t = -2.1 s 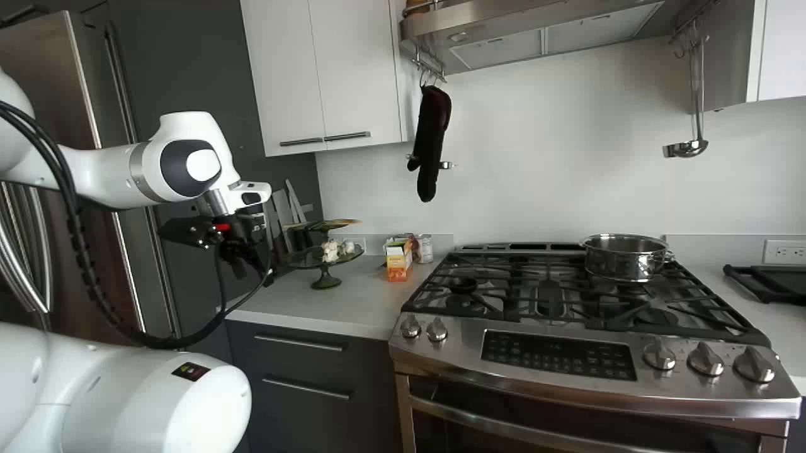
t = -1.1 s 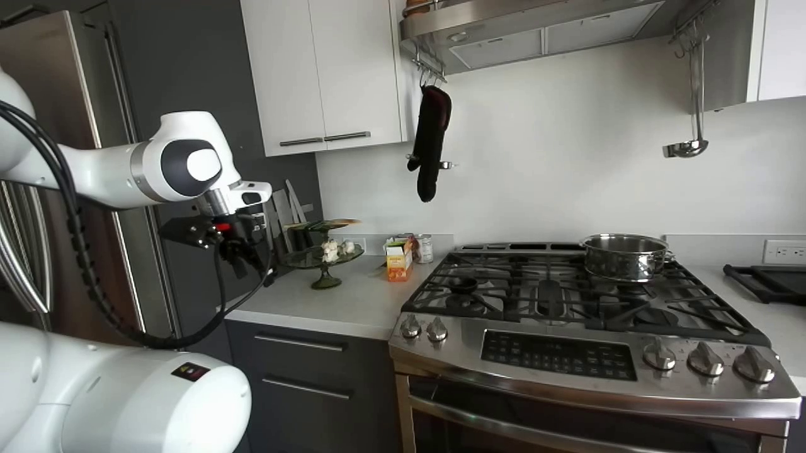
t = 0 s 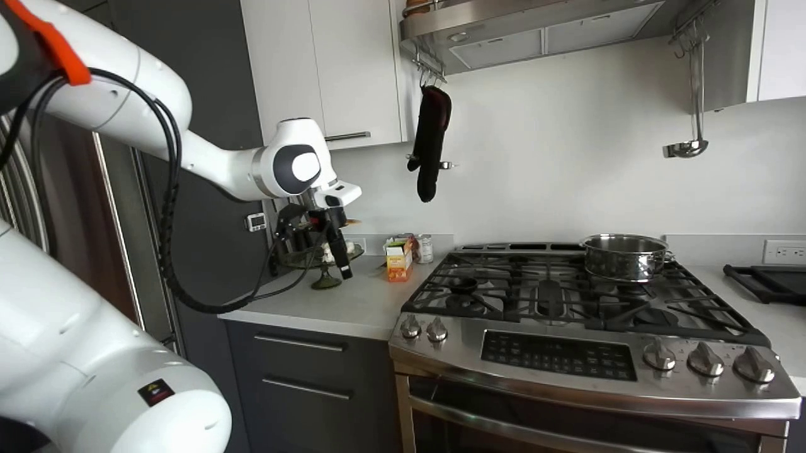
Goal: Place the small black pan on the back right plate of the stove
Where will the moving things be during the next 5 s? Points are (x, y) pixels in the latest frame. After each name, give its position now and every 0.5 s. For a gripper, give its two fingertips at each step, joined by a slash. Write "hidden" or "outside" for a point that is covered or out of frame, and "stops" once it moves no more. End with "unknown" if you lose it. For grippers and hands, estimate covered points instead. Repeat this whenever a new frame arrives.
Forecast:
small black pan: (461, 284) (461, 284) (461, 284) (461, 284) (461, 284) (461, 284) (461, 284) (461, 284) (461, 284) (464, 283) (496, 274)
gripper: (350, 278)/(344, 262) (386, 271)/(381, 257) (389, 269)/(385, 254) (407, 272)/(402, 257) (423, 284)/(417, 270) (435, 288)/(429, 275) (442, 292)/(436, 279) (444, 293)/(441, 287) (445, 292)/(443, 288) (447, 291)/(446, 289) (469, 273)/(468, 270)

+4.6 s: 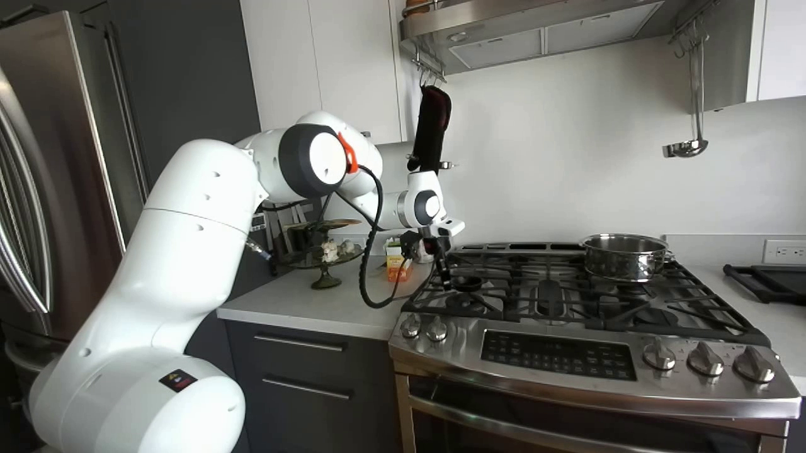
small black pan: (465, 283) (504, 272) (538, 265) (557, 266) (575, 267) (591, 274) (607, 280) (619, 288) (620, 299) stops
gripper: (449, 290)/(448, 288) (477, 270)/(476, 267) (527, 276)/(526, 272) (531, 277)/(530, 274) (561, 276)/(559, 273) (591, 285)/(588, 282) (596, 292)/(593, 288) (595, 302)/(593, 298) (596, 310)/(593, 306) (600, 307)/(589, 294) (605, 302)/(587, 287)

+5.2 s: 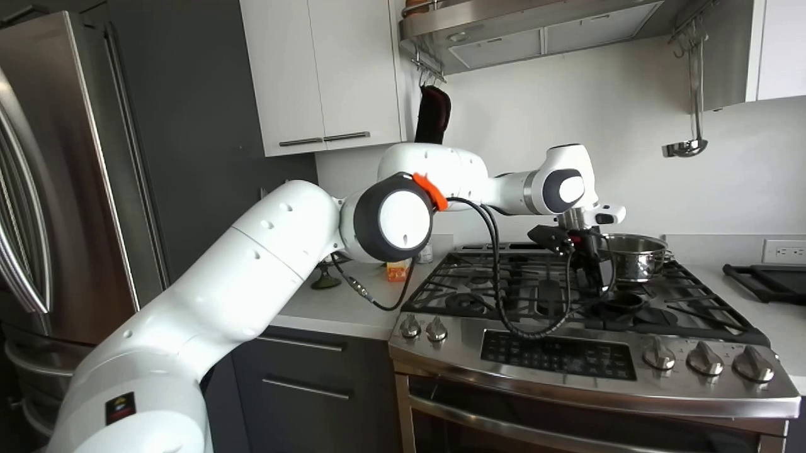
small black pan: (620, 303) (620, 303) (620, 303) (620, 303) (623, 303) (627, 303) (629, 302) (631, 302) (633, 302) (636, 303) (643, 303)
gripper: (606, 300)/(585, 287) (597, 305)/(586, 301) (587, 315)/(587, 315) (592, 312)/(592, 312) (599, 310)/(598, 310) (603, 308)/(602, 308) (606, 308)/(606, 308) (609, 311)/(608, 310) (610, 309)/(610, 308) (613, 308)/(613, 308) (620, 308)/(620, 308)

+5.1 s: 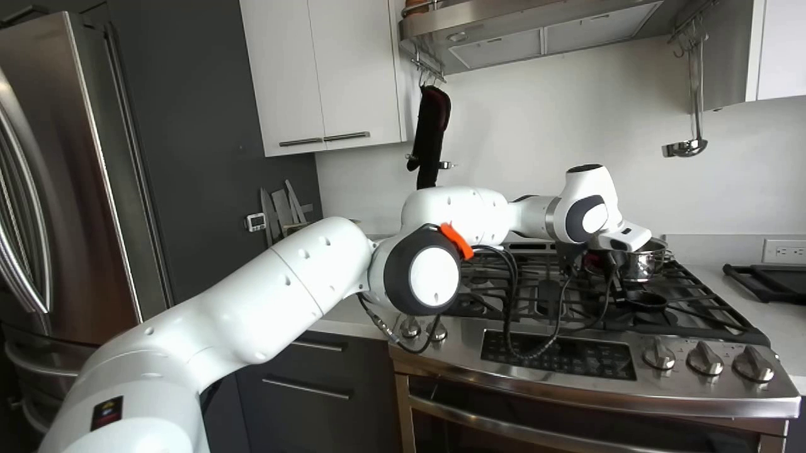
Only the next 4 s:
gripper: (623, 308)/(623, 308) (631, 308)/(631, 308) (634, 310)/(634, 309) (640, 309)/(640, 309) (644, 308)/(644, 308) (645, 306)/(645, 306) (645, 306)/(645, 306) (643, 299)/(643, 298) (621, 262)/(612, 252)

